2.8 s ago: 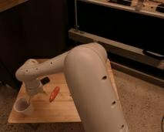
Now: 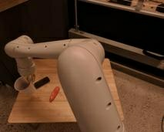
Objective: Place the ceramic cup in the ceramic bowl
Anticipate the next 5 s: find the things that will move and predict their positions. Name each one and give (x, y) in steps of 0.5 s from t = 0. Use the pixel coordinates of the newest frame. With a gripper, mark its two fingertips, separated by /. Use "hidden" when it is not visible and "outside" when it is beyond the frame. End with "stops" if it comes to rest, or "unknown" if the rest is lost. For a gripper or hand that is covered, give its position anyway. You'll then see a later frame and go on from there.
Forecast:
white ceramic cup: (24, 85) (22, 87) (23, 84) (24, 76) (26, 67) (32, 60) (43, 53) (55, 47) (68, 45) (77, 46) (78, 53)
robot's right gripper: (30, 81)/(32, 81) (28, 82)/(29, 82) (30, 79)/(31, 79) (29, 76)/(30, 75) (30, 64)/(31, 64) (40, 56)/(42, 56) (50, 51)/(52, 51) (65, 44)/(66, 44) (77, 43)/(79, 43) (85, 46)/(87, 47) (84, 52)/(85, 52)

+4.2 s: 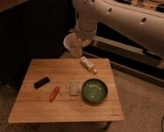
white ceramic cup: (73, 45) (77, 49) (78, 56) (83, 65) (91, 72) (93, 77) (93, 79) (93, 82) (94, 84) (94, 85) (94, 86)
robot's right gripper: (82, 45)/(84, 45) (83, 48)/(85, 48) (86, 57)/(88, 57) (92, 65)/(94, 66) (97, 73)/(99, 74) (98, 77)/(99, 78) (99, 80)/(100, 80) (99, 82)/(100, 82) (99, 84)/(100, 85) (99, 86)/(101, 86) (100, 86)/(101, 87)

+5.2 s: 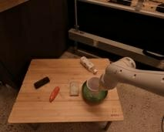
robot's right gripper: (100, 86)/(101, 87) (99, 86)/(102, 87) (97, 85)/(104, 88) (98, 85)/(105, 88) (98, 85)/(105, 88) (98, 85)/(105, 88) (99, 85)/(105, 88) (99, 85)/(106, 88) (99, 85)/(106, 88) (99, 85)/(106, 88) (98, 85)/(108, 89)

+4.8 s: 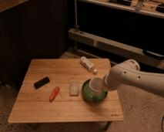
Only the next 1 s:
white ceramic cup: (97, 86) (97, 86) (94, 87)

